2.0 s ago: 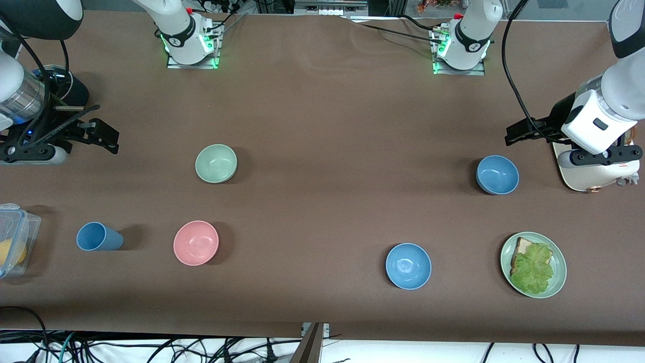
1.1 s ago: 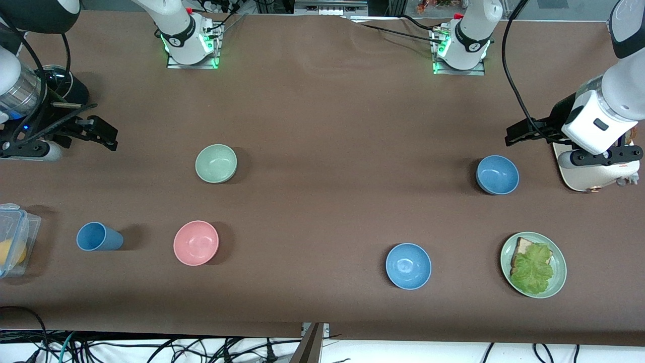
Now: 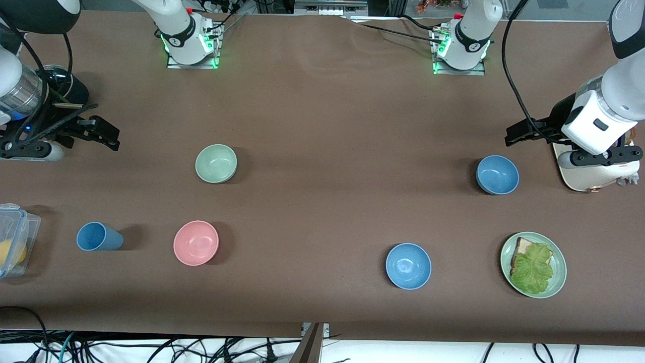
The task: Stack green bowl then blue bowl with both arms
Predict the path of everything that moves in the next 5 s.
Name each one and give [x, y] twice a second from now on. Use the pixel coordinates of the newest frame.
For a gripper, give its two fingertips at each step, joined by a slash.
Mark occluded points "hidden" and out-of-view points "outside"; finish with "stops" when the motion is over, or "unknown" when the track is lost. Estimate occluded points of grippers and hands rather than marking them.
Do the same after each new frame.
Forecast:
green bowl: [216, 163] [216, 163] [216, 163] [216, 163] [216, 163] [216, 163] [216, 163] [216, 163] [250, 167] [294, 171] [336, 175]
robot's right gripper: [74, 144]/[115, 146] [79, 144]/[119, 146] [82, 144]/[122, 146] [105, 157]/[141, 159] [128, 164]/[162, 164] [160, 157]/[188, 157] [174, 152]/[200, 152] [192, 156]/[209, 156] [202, 156]/[203, 156] [227, 161]/[228, 161] [320, 172]/[321, 172]

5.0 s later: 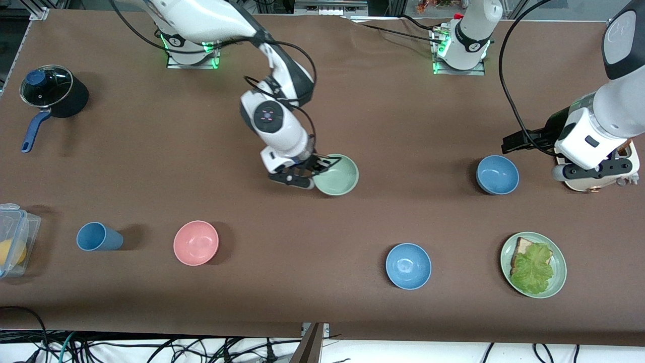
green bowl: [336, 174] [341, 178] [346, 182] stops
blue bowl: [497, 174] [497, 174] [497, 174] [497, 174] [497, 174] [497, 174] [497, 174] [497, 174] [496, 174] [492, 180] [434, 190]
robot's left gripper: [504, 149]/[540, 146] [505, 151]/[540, 148] [483, 160]/[518, 157] [471, 178]/[501, 178] [501, 185]/[529, 190] [504, 191]/[527, 196] [500, 184]/[522, 190] [502, 176]/[521, 181] [507, 177]/[514, 178] [508, 183]/[510, 183] [454, 195]/[455, 196]
robot's right gripper: [316, 171]/[317, 172] [325, 178]/[334, 180] [257, 188]/[285, 194] [151, 170]/[182, 174] [90, 143]/[122, 145] [97, 143]/[132, 143] [82, 139]/[118, 139] [72, 133]/[110, 133] [71, 136]/[109, 136] stops

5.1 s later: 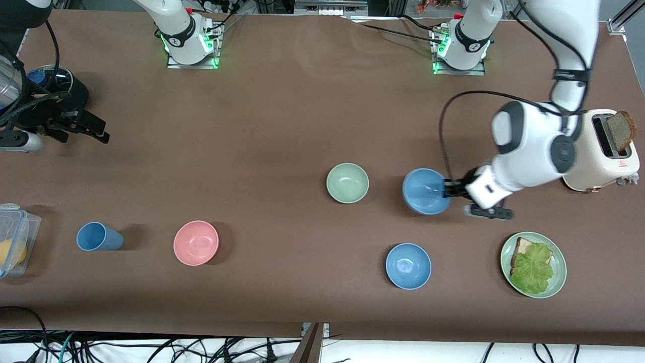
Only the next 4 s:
blue bowl: [426, 192] [367, 181] [360, 181] [353, 181] stops
robot's left gripper: [445, 194]/[446, 194] [384, 183]/[386, 184] [370, 179]/[372, 179] [365, 179]/[370, 180] [362, 184]/[377, 186] [404, 181]/[437, 185] [479, 164]/[516, 164] [497, 139]/[537, 141] [498, 138]/[537, 142]

